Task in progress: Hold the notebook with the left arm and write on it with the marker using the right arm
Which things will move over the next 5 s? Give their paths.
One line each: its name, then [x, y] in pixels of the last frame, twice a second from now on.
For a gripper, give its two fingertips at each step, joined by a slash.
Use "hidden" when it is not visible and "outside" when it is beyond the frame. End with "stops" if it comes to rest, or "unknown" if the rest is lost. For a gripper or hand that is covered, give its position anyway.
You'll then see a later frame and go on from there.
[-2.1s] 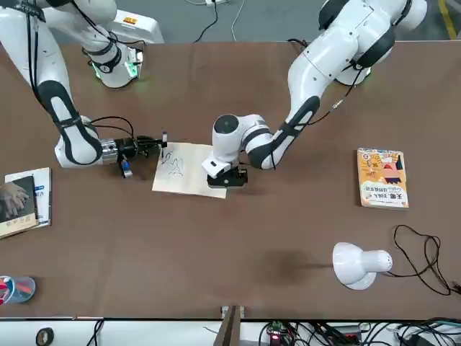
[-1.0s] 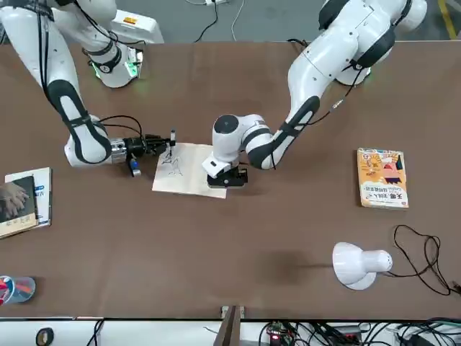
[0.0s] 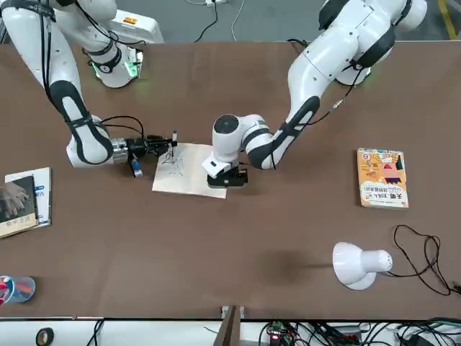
white and blue marker: [174, 144] [171, 146] [152, 147] [126, 152] [109, 169] [102, 180] [100, 182] [98, 183] [91, 186] [86, 188] [82, 190]
left gripper: [176, 145]/[176, 141] [174, 147]/[174, 143] [155, 145]/[155, 141] [128, 148]/[128, 145] [111, 163]/[109, 159] [104, 175]/[102, 171] [102, 176]/[99, 171] [100, 178]/[97, 171] stops
right gripper: [210, 183]/[228, 185] [210, 183]/[228, 185] [210, 183]/[228, 185] [210, 183]/[228, 185] [210, 183]/[228, 185] [209, 183]/[228, 185] [210, 184]/[230, 186] [210, 185]/[232, 187] [212, 185]/[235, 188] [215, 186]/[239, 189] [224, 189]/[250, 193]

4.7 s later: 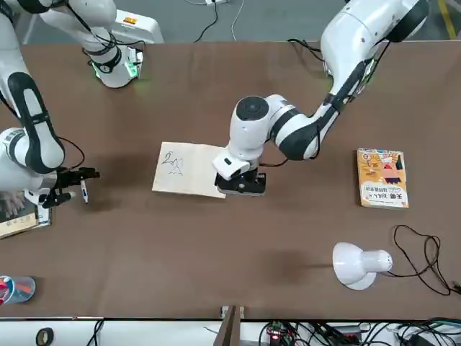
left gripper: [99, 176]/[97, 172] [96, 179]/[94, 173] [92, 182]/[89, 176] [90, 185]/[87, 178] [87, 185]/[83, 178] [80, 189]/[76, 180] [59, 194]/[56, 183] [36, 201]/[35, 190] [26, 205]/[27, 194] [26, 203]/[28, 192] [31, 183]/[32, 175]
right gripper: [217, 187]/[241, 190] [229, 190]/[257, 195] [245, 195]/[275, 200] [265, 197]/[294, 201] [291, 193]/[323, 198] [314, 188]/[349, 193] [341, 181]/[378, 186] [362, 167]/[400, 171] [378, 151]/[418, 154] [394, 139]/[434, 141] [407, 134]/[447, 136]

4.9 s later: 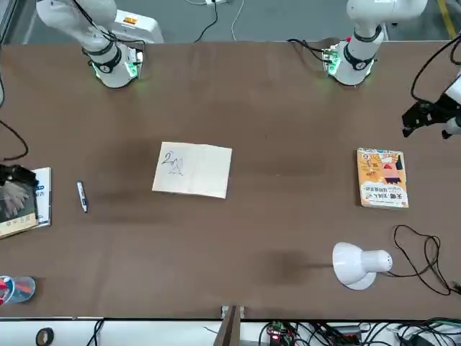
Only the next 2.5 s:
left gripper: [35, 188]/[36, 180] [17, 163]/[18, 155] [5, 153]/[6, 138] [2, 149]/[1, 125] [5, 150]/[2, 115] [9, 150]/[2, 105]
right gripper: [406, 136]/[445, 138] [412, 128]/[453, 129] [413, 121]/[454, 123] [413, 119]/[454, 120] stops

